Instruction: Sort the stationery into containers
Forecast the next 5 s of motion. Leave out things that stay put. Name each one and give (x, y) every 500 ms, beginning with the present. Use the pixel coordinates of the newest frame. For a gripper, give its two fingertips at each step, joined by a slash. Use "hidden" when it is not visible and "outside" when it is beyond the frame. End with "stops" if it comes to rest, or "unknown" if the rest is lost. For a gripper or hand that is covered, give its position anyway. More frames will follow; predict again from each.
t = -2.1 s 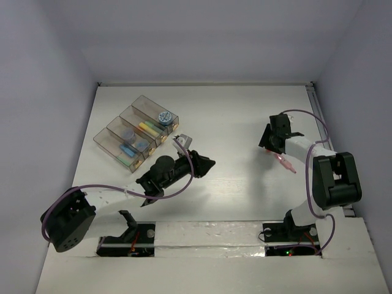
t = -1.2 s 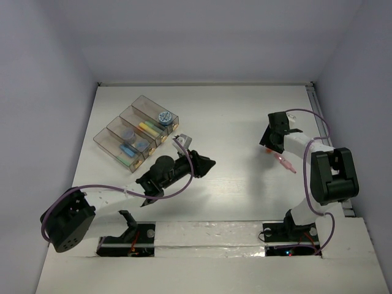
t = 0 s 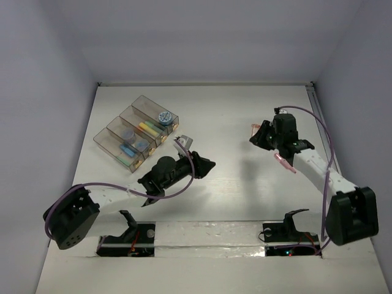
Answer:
orange highlighter: (255, 129) (238, 129) (232, 136) (230, 142) (230, 146) (229, 149) (224, 153) (220, 159) (221, 163) stops
robot's left gripper: (210, 160)/(215, 163) (213, 159)/(219, 162) (207, 148)/(218, 155) (210, 145)/(221, 154) (216, 143)/(227, 154) (223, 144)/(228, 150) (224, 150)/(226, 152) (214, 161)/(217, 164) (215, 168)/(217, 170) stops
robot's right gripper: (251, 139)/(254, 141) (237, 142)/(240, 143) (234, 152)/(235, 152) (237, 158)/(237, 158) (237, 162)/(237, 162) (236, 165)/(236, 165) (235, 164)/(236, 164) (234, 160)/(236, 160) (233, 153)/(234, 153) (231, 152)/(232, 153) (227, 155)/(228, 156)

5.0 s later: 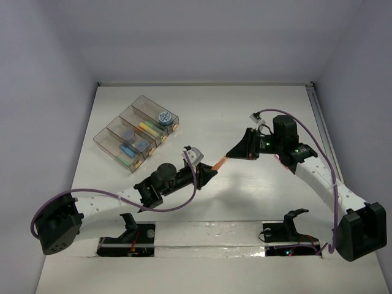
orange highlighter: (219, 164) (217, 165) (213, 168) (208, 168) (207, 164) (205, 159) (204, 154) (199, 130) (172, 119) hidden (124, 156)
robot's left gripper: (215, 168)/(217, 171) (215, 168)/(217, 171) (211, 169)/(214, 172) (207, 170)/(209, 172) (199, 168)/(202, 170) (199, 160)/(202, 162) (201, 157)/(204, 159) (199, 129)/(202, 130) (168, 126)/(171, 125) (120, 146)/(122, 143) (115, 156)/(125, 142)
robot's right gripper: (226, 155)/(228, 156) (222, 158)/(224, 159) (217, 161)/(219, 161) (211, 162)/(213, 162) (203, 162)/(205, 162) (203, 154)/(205, 154) (204, 150)/(207, 150) (214, 157)/(218, 157) (225, 166)/(230, 166) (227, 175)/(232, 174) (229, 176)/(234, 176)

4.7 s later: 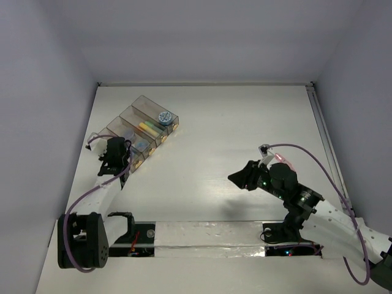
pink highlighter: (285, 163) (285, 163) (285, 163) hidden (285, 163) (282, 163) (275, 165) (259, 156) (241, 154) (231, 154) (230, 153)
robot's left gripper: (119, 152)/(121, 149) (115, 155)/(125, 139) (173, 137)/(174, 137) (205, 157)/(207, 157) (206, 156)/(207, 157) (207, 158)/(209, 158) (207, 158)/(208, 158) (208, 158)/(209, 159) (216, 160)/(220, 163) (227, 157)/(229, 158) (227, 162)/(228, 163)
robot's right gripper: (228, 175)/(233, 175) (230, 177)/(235, 176) (254, 162)/(254, 162) (280, 151)/(292, 159) (276, 154)/(292, 158) (273, 156)/(286, 157) (270, 154)/(274, 155) (257, 142)/(261, 143) (239, 137)/(242, 138) (229, 138)/(231, 139) (229, 136)/(231, 137)

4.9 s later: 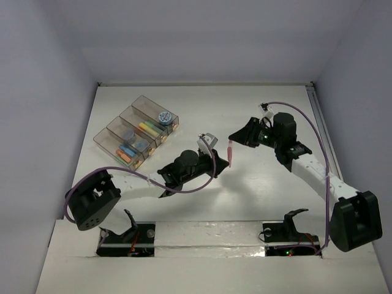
pink highlighter: (230, 153) (229, 153) (229, 153) (230, 155) (228, 156) (229, 155) (228, 156) (221, 163) (217, 167) stops
robot's left gripper: (228, 162)/(229, 163) (224, 162)/(225, 163) (230, 164)/(231, 164) (236, 165)/(237, 166) (223, 160)/(224, 160) (225, 164)/(226, 164) (233, 162)/(234, 163) (231, 161)/(232, 162) (200, 151)/(201, 151) (197, 159)/(198, 159) (197, 160)/(199, 160)
robot's right gripper: (229, 137)/(231, 137) (228, 136)/(230, 136) (225, 136)/(227, 137) (225, 138)/(227, 139) (227, 138)/(230, 139) (225, 139)/(227, 139) (223, 137)/(225, 137) (224, 138)/(224, 138) (225, 160)/(232, 160) (208, 176)/(224, 174) (214, 170)/(224, 170)

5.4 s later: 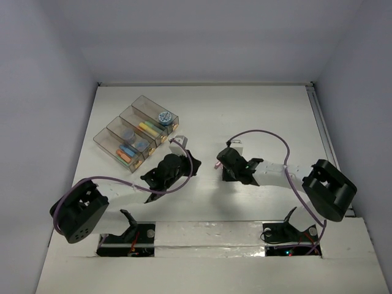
pink highlighter: (221, 165) (218, 167) (211, 166) (210, 165) stops
robot's left gripper: (199, 161)/(201, 162) (202, 167)/(209, 169) (206, 168)/(214, 173) (203, 167)/(210, 172) (206, 165)/(212, 169) (203, 164)/(209, 167) (205, 165)/(207, 166) (197, 160)/(199, 160) (201, 159)/(202, 159) (200, 156)/(202, 157) (191, 153)/(197, 154)
robot's right gripper: (224, 175)/(226, 175) (222, 176)/(225, 176) (218, 179)/(220, 178) (216, 178)/(218, 177) (214, 179)/(216, 178) (214, 179)/(216, 178) (214, 178)/(216, 177) (214, 177)/(216, 176) (211, 178)/(213, 177) (211, 179)/(213, 178) (213, 174)/(215, 173)

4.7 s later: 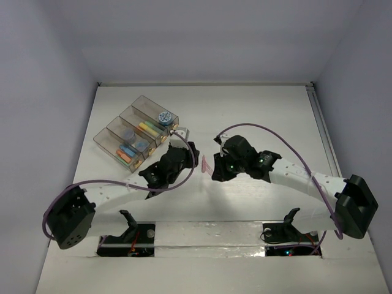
pink highlighter: (205, 165) (210, 165) (214, 164) (214, 164) (215, 164) (213, 164) stops
robot's left gripper: (191, 150)/(198, 151) (193, 163)/(198, 165) (196, 160)/(203, 162) (198, 165)/(209, 168) (204, 168)/(214, 172) (203, 165)/(214, 169) (202, 165)/(213, 168) (201, 160)/(211, 163) (191, 161)/(202, 164) (187, 160)/(199, 163) (188, 156)/(199, 160)
robot's right gripper: (212, 178)/(214, 177) (213, 169)/(215, 168) (227, 181)/(229, 180) (228, 164)/(231, 163) (222, 171)/(224, 170) (218, 173)/(220, 172) (218, 175)/(220, 174) (219, 170)/(221, 169) (222, 171)/(225, 170) (222, 172)/(224, 171) (220, 174)/(222, 173)

